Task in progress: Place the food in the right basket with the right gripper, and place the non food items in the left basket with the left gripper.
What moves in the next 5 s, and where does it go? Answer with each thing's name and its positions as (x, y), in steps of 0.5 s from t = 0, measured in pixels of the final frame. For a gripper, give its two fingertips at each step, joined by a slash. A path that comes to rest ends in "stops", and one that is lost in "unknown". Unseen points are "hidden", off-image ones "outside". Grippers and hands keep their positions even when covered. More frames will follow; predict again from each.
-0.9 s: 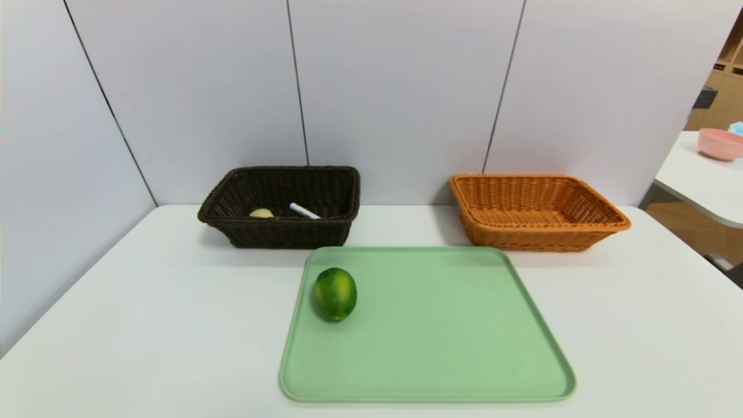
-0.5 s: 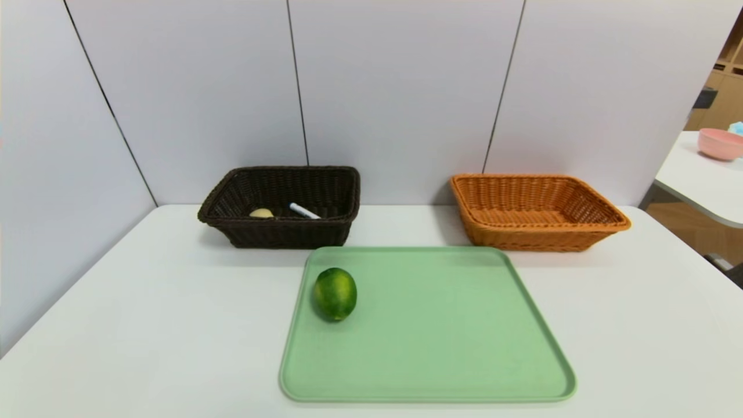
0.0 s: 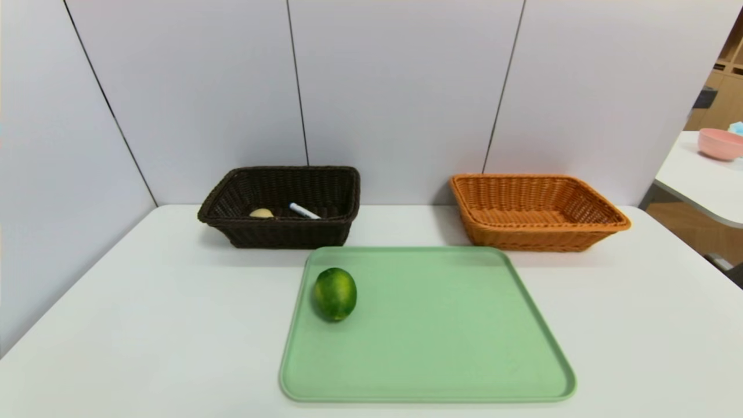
green lime: (334, 294) (334, 294) (334, 294) (334, 294) (334, 294) (334, 294) (334, 294) (335, 294) (339, 289) (349, 261) (441, 182)
robot's right gripper: outside outside (642, 289)/(700, 258) (487, 256)/(534, 226) (382, 272)/(433, 245) (318, 287)/(377, 270) (315, 298)/(372, 280) (311, 306)/(367, 287) (329, 301)/(361, 289) (334, 272)/(367, 263) (428, 170)/(460, 170)

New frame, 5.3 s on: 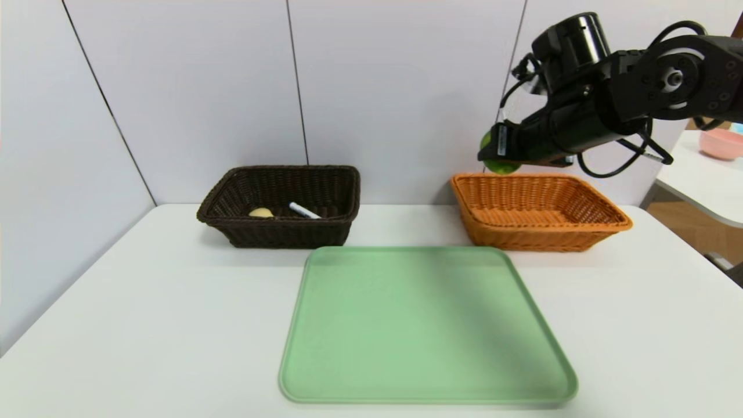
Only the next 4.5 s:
green lime: (500, 152) (523, 175) (521, 198) (518, 206) stops
robot's right gripper: (486, 155)/(517, 157) (513, 178)/(540, 180) (511, 201)/(537, 203) (508, 204)/(540, 207) (516, 188)/(560, 192) (579, 175)/(646, 181) outside outside outside outside

